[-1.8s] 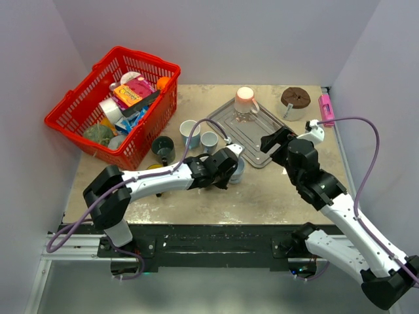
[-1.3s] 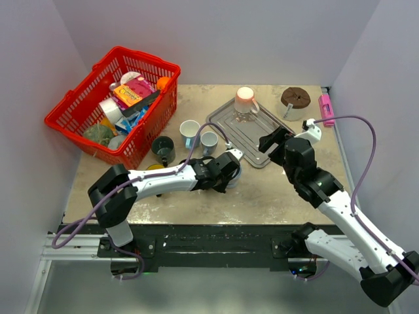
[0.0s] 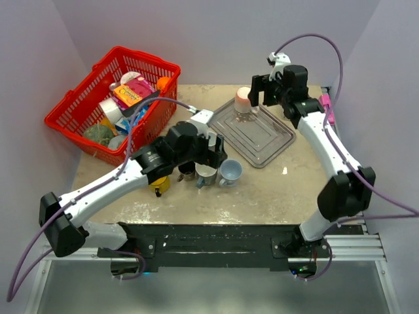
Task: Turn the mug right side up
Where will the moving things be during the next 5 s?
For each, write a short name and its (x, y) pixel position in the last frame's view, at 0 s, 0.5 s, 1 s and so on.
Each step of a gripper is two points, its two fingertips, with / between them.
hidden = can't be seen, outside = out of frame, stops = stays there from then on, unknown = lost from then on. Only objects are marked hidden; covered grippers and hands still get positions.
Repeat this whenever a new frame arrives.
pink and white mug: (245, 100) (245, 100) (245, 100) (245, 100) (245, 100) (244, 101) (244, 100) (242, 100) (240, 84) (238, 90) (227, 97)
robot's left gripper: (206, 147)/(227, 157) (193, 141)/(215, 147) (189, 144)/(209, 147) (188, 146)/(209, 149) (189, 149)/(209, 152) (190, 151)/(209, 153) (190, 153)/(209, 155) (190, 153)/(209, 155) (196, 147)/(214, 150) (207, 129)/(219, 135) (218, 124)/(222, 132)
robot's right gripper: (250, 96)/(271, 92) (248, 103)/(263, 100) (245, 94)/(258, 94) (243, 104)/(254, 104) (243, 110)/(253, 110) (243, 111)/(251, 109) (248, 108)/(250, 107) (247, 108)/(249, 107) (244, 96)/(246, 96) (242, 103)/(243, 103) (234, 113)/(235, 113)

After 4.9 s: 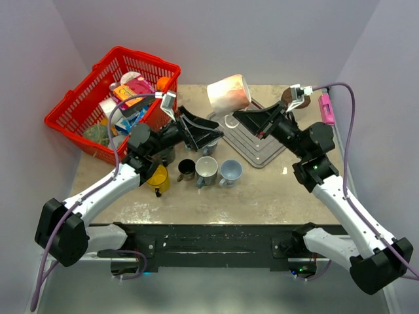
pink and white mug: (228, 96) (216, 105) (217, 102) (219, 102) (220, 106) (223, 113) (229, 136) (229, 134) (228, 143) (227, 148) (227, 148)
robot's left gripper: (218, 124)/(223, 132) (222, 127)/(224, 131) (222, 124)/(223, 126) (222, 125)/(223, 126) (220, 127)/(221, 127) (217, 131)/(219, 132) (217, 150)/(219, 151) (217, 144)/(219, 145) (214, 155)/(216, 157) stops
robot's right gripper: (235, 112)/(236, 112) (222, 121)/(223, 120) (222, 120)/(222, 119) (222, 121)/(223, 120) (218, 128)/(226, 126) (239, 126)/(259, 129) (246, 127)/(268, 131) (246, 129)/(268, 132) (248, 129)/(271, 133) stops

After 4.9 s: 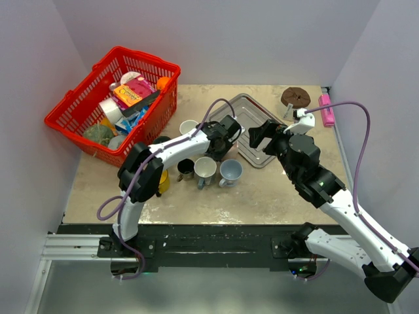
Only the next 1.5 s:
robot's left gripper: (215, 156)/(217, 158) (213, 151)/(220, 157) (211, 147)/(225, 158) (213, 128)/(233, 141)

